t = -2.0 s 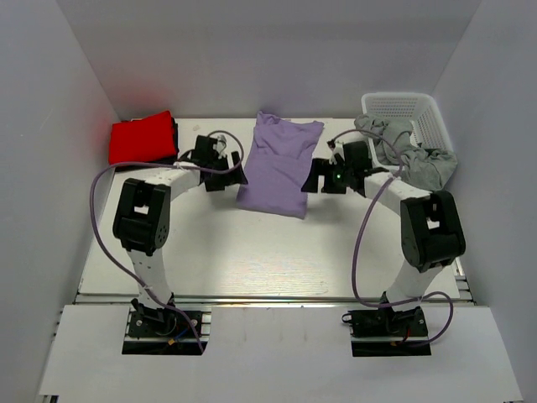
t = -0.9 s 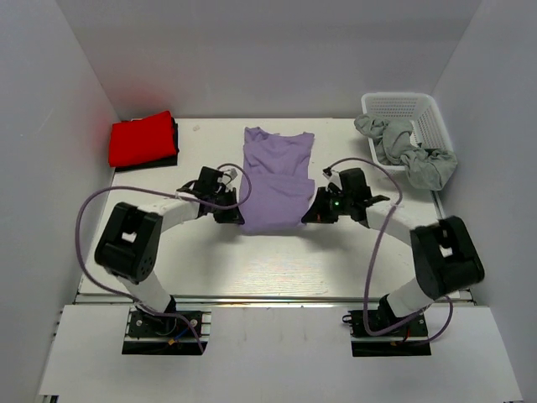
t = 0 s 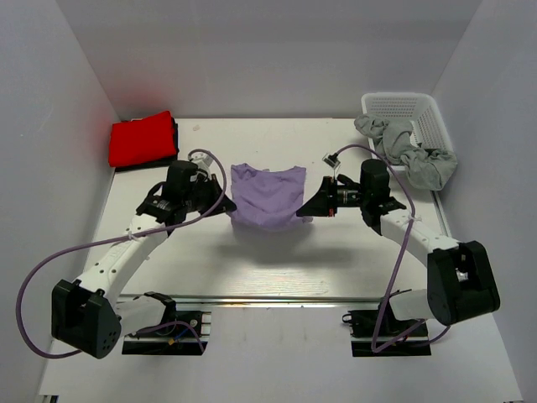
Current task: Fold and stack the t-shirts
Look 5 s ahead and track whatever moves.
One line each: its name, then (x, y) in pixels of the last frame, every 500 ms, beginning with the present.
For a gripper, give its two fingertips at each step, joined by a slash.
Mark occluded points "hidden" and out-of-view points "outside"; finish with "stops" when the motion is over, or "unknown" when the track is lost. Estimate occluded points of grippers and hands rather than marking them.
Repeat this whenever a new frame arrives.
purple t-shirt: (268, 198) (266, 200) (260, 193) (266, 180) (269, 179) (269, 180) (270, 179) (273, 179) (274, 208) (269, 214) (268, 214)
robot's left gripper: (234, 206)/(234, 206) (227, 197)/(227, 197) (228, 167)/(228, 167) (239, 150)/(239, 150) (232, 141)/(251, 130) (240, 149)/(260, 144) (254, 146)/(274, 143) (250, 152)/(264, 150) (232, 205)/(245, 202) (217, 219)/(242, 214) (212, 220)/(237, 214)
robot's right gripper: (297, 212)/(297, 212) (302, 205)/(302, 205) (298, 179)/(298, 179) (302, 155)/(302, 155) (305, 146)/(312, 152) (303, 150)/(319, 152) (288, 168)/(302, 171) (292, 165)/(306, 169) (297, 193)/(312, 193) (296, 190)/(315, 187) (291, 206)/(309, 203)

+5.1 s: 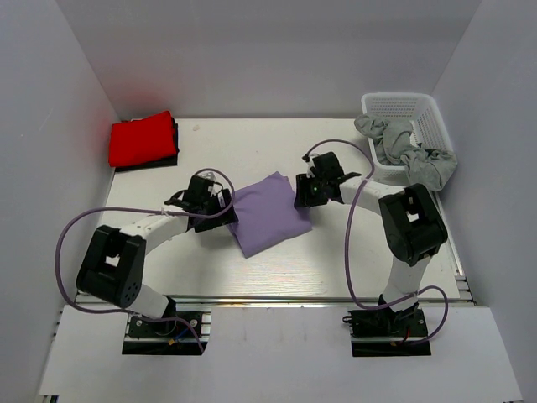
purple t-shirt: (268, 214) (266, 213) (266, 215) (268, 213) (264, 209) (240, 199) (200, 163) (177, 140) (165, 135) (154, 133) (147, 136)
robot's left gripper: (213, 226)/(237, 219) (223, 215)/(246, 208) (225, 213)/(242, 206) (230, 207)/(240, 203) (236, 200)/(236, 200) (214, 173)/(214, 173) (181, 133)/(183, 134) (151, 108)/(152, 108) (134, 97)/(135, 97) (116, 111)/(117, 111) (99, 110)/(123, 102)
robot's right gripper: (296, 204)/(306, 203) (291, 202)/(291, 202) (290, 207)/(290, 207) (293, 212)/(297, 214) (297, 197)/(309, 199) (307, 193)/(323, 194) (309, 193)/(326, 194) (309, 192)/(327, 194) (307, 189)/(324, 191) (303, 184)/(319, 186) (301, 183)/(317, 184)

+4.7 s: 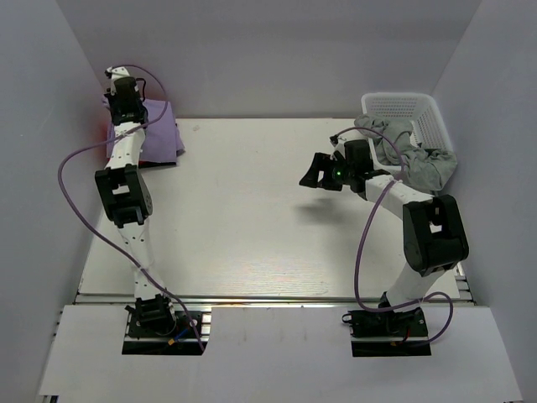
robot's left gripper: (112, 109)/(113, 109) (95, 109)/(120, 101) (129, 121)/(156, 115) (188, 170)/(214, 165) (151, 162)/(172, 150) (123, 145)/(141, 133) (115, 128)/(135, 122) (115, 133)/(132, 129) (126, 135)/(126, 135) (117, 136)/(117, 136) (104, 130)/(104, 130)
robot's right gripper: (301, 182)/(317, 184) (301, 183)/(317, 185) (302, 186)/(321, 186) (307, 194)/(326, 193) (303, 198)/(320, 197) (298, 192)/(314, 192) (293, 191)/(308, 192) (290, 188)/(304, 190) (289, 187)/(304, 189) (289, 189)/(302, 191) (286, 189)/(299, 191)

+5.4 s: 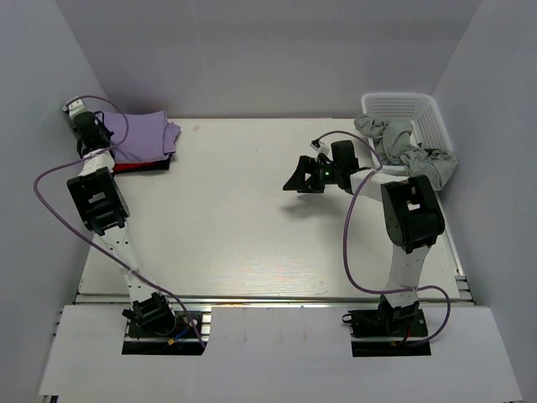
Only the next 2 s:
robot's left gripper: (97, 128)/(97, 127) (96, 130)/(117, 117) (113, 140)/(136, 130) (129, 142)/(154, 131) (226, 166)/(252, 165)
robot's right gripper: (284, 187)/(297, 190) (284, 187)/(297, 189) (281, 191)/(293, 191) (283, 200)/(295, 198) (295, 205)/(310, 201)

